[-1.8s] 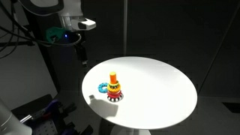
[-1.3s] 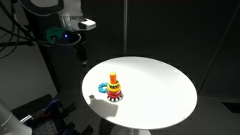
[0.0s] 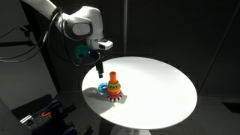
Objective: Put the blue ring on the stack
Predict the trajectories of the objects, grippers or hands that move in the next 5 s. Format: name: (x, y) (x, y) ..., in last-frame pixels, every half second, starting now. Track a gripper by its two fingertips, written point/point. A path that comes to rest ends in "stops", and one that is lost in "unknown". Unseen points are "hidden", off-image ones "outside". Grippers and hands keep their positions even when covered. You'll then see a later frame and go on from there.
gripper: (101, 78)/(98, 71) (102, 84)/(101, 76) (103, 84)/(102, 77) (103, 84)/(102, 77) (104, 83)/(102, 77) (106, 83)/(103, 78) (105, 84)/(102, 78) (104, 85)/(101, 80) (104, 86)/(100, 81) (104, 87)/(101, 84) (105, 85)/(103, 83)

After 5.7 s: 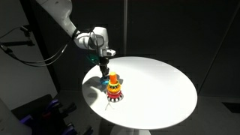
blue ring: (106, 80) (106, 74) (105, 68) (106, 64) (110, 64) (112, 66) (112, 68) (112, 69) (113, 70) stops
gripper: (106, 79)/(104, 78) (105, 73)/(104, 72) (104, 67)/(103, 66) (105, 63)/(103, 63) (109, 64)/(107, 63) (112, 66)/(111, 65) (113, 67)/(111, 66) (112, 69)/(111, 67) (112, 70)/(110, 69) stops

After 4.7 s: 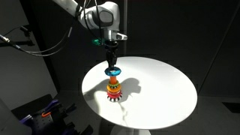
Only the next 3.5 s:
gripper: (112, 71)/(110, 70) (112, 72)/(111, 70) (113, 72)/(111, 70) (114, 71)/(110, 68) (114, 70)/(110, 66) (112, 70)/(108, 66) (109, 70)/(105, 66) (108, 72)/(103, 67)

